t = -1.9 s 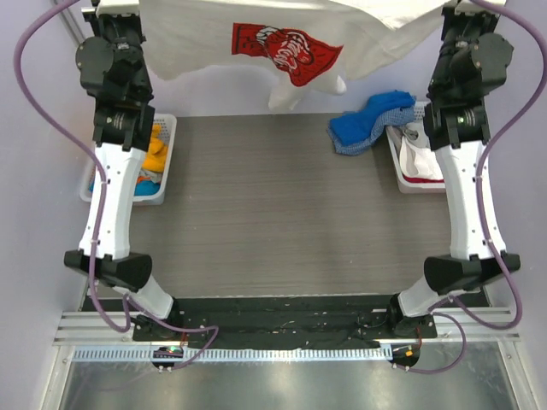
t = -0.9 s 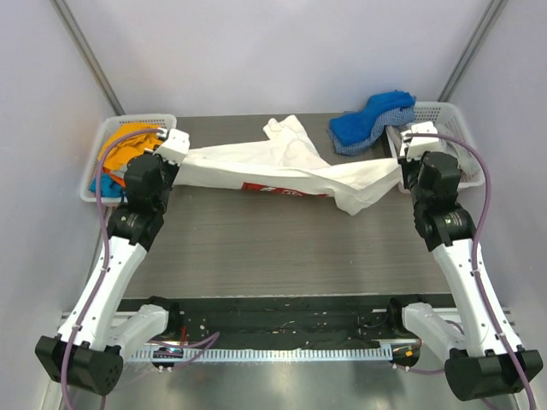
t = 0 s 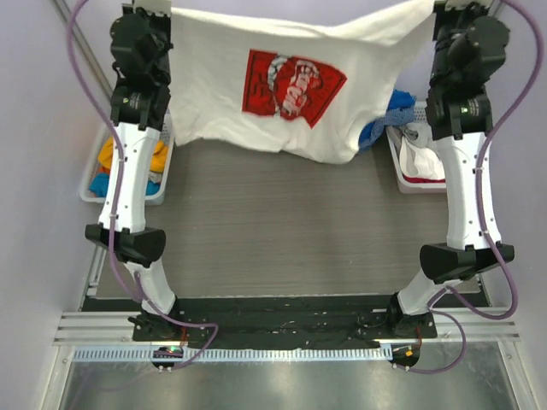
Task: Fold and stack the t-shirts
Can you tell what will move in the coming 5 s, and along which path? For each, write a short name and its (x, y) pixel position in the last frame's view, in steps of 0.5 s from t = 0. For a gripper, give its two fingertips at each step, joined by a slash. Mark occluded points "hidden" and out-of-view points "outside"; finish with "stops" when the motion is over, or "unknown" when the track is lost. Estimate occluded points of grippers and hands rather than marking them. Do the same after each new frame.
white Coca-Cola t-shirt: (291, 84) (291, 141) (290, 179) (287, 128) (283, 77) (280, 104) (275, 135) (276, 83) (289, 66) (290, 134) (284, 165)
robot's left gripper: (142, 10)/(142, 10) (84, 48)/(84, 48) (142, 113)/(143, 113) outside outside (54, 37)/(55, 37) (87, 24)/(87, 24) outside outside (172, 138)/(173, 138) (171, 168)/(171, 169)
robot's right gripper: outside outside (463, 105)/(463, 105) outside outside outside outside outside outside (419, 127)/(419, 127) (413, 167)/(413, 167)

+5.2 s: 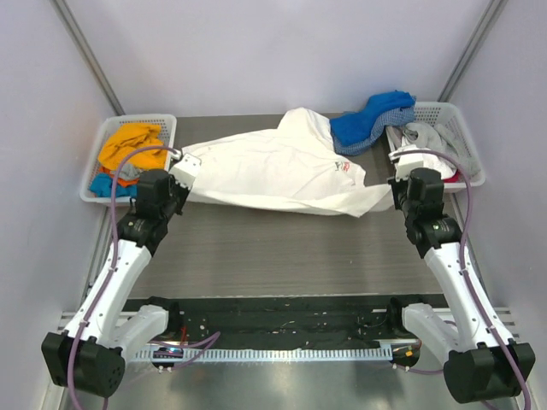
white Coca-Cola t-shirt: (282, 169) (278, 182) (276, 189) (275, 193) (274, 196) (273, 200) (271, 205) stops
robot's left gripper: (176, 190)/(176, 191) (177, 219)/(177, 219) (174, 233)/(174, 233) (170, 232)/(170, 232) (166, 244)/(166, 244) (163, 249)/(163, 249) (159, 251)/(161, 257) (163, 241)/(171, 258) (178, 193)/(199, 208) (184, 190)/(206, 203) (187, 188)/(208, 200)
robot's right gripper: (404, 186)/(404, 186) (390, 217)/(390, 217) (390, 246)/(390, 246) (392, 239)/(392, 239) (395, 250)/(395, 250) (383, 256)/(383, 256) (380, 264)/(381, 255) (381, 263)/(385, 248) (355, 182)/(375, 168) (331, 150)/(350, 141) (324, 150)/(342, 141)

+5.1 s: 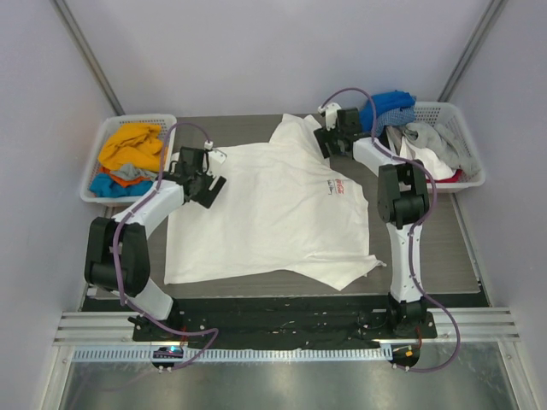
bright blue garment: (370, 117) (370, 117) (370, 117) (370, 117) (370, 117) (370, 117) (370, 117) (370, 117) (371, 114) (372, 111) (386, 108)
blue checked shirt: (373, 132) (373, 132) (373, 132) (373, 132) (373, 132) (373, 132) (373, 132) (373, 132) (375, 127) (376, 125) (388, 125)
robot's right gripper: (324, 151)/(342, 142) (323, 152)/(340, 141) (332, 142)/(348, 129) (333, 134)/(348, 121) (335, 138)/(353, 125) (348, 127)/(371, 109) (372, 137)/(389, 113) (377, 142)/(382, 115) (376, 135)/(377, 109) (376, 124)/(376, 124) (393, 105)/(394, 104)

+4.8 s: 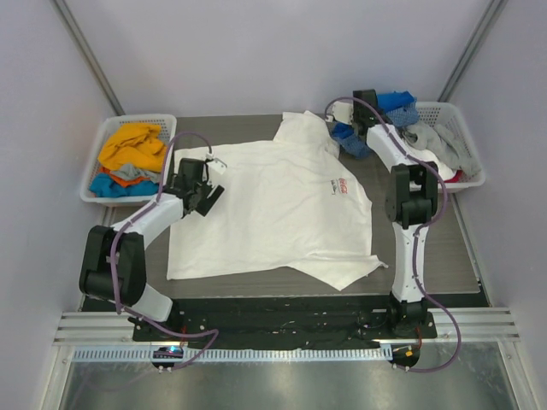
bright blue garment: (374, 112) (406, 101) (411, 109) (406, 113) (400, 112) (406, 110) (410, 109) (408, 109) stops
blue checked shirt: (377, 130) (407, 118) (409, 126) (404, 131) (400, 131) (410, 129) stops
robot's left gripper: (184, 192)/(204, 205) (180, 188)/(201, 200) (180, 188)/(201, 200) (180, 188)/(201, 201) (181, 189)/(202, 201) (187, 183)/(208, 194) (187, 183)/(208, 195) (186, 184)/(206, 195) stops
robot's right gripper: (381, 118)/(382, 117) (421, 93)/(422, 92) (427, 105)/(430, 102) (417, 122)/(436, 101) (423, 108)/(453, 87) (358, 129)/(380, 114) (331, 146)/(346, 135) (327, 137)/(338, 129) stops

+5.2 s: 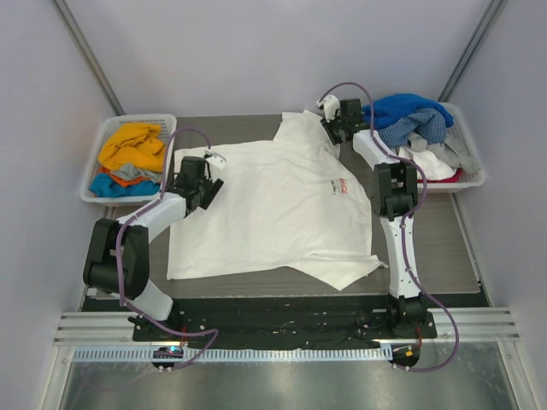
robot's left gripper: (184, 186)/(203, 197) (184, 186)/(203, 197) (184, 187)/(203, 198) (184, 189)/(203, 200) (187, 187)/(205, 199) (188, 183)/(204, 196) (177, 187)/(190, 202) (168, 190)/(180, 205) stops
robot's right gripper: (330, 137)/(335, 133) (333, 138)/(333, 138) (342, 130)/(342, 130) (346, 125)/(346, 125) (340, 139)/(350, 130) (352, 145)/(364, 135) (355, 155)/(367, 145) (348, 155)/(360, 145) (344, 140)/(356, 131) (341, 148)/(352, 140) (344, 144)/(355, 135)

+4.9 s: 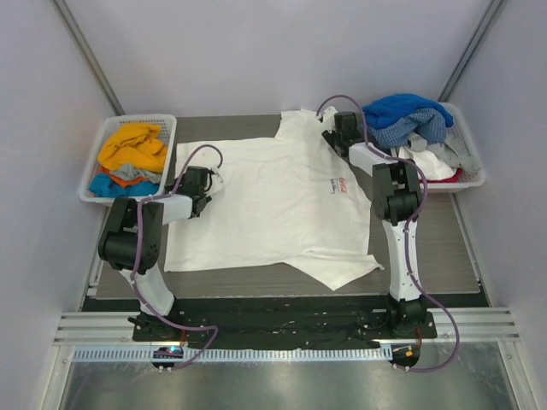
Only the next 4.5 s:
white Coca-Cola t-shirt: (273, 202) (272, 201) (272, 201) (272, 201) (272, 201) (272, 201) (272, 201) (296, 199) (302, 199) (302, 199)
robot's left gripper: (168, 190)/(180, 205) (167, 190)/(178, 205) (167, 190)/(178, 205) (166, 198)/(172, 207) (165, 197)/(171, 206) (165, 199)/(171, 208) (164, 202)/(171, 212) (165, 202)/(171, 211) (165, 203)/(172, 211) (176, 200)/(183, 208)
robot's right gripper: (343, 145)/(354, 136) (359, 137)/(369, 127) (359, 147)/(371, 139) (360, 145)/(372, 142) (346, 166)/(355, 164) (342, 168)/(350, 166) (340, 167)/(340, 167) (368, 163)/(369, 163) (372, 163)/(381, 156) (364, 182)/(373, 175)

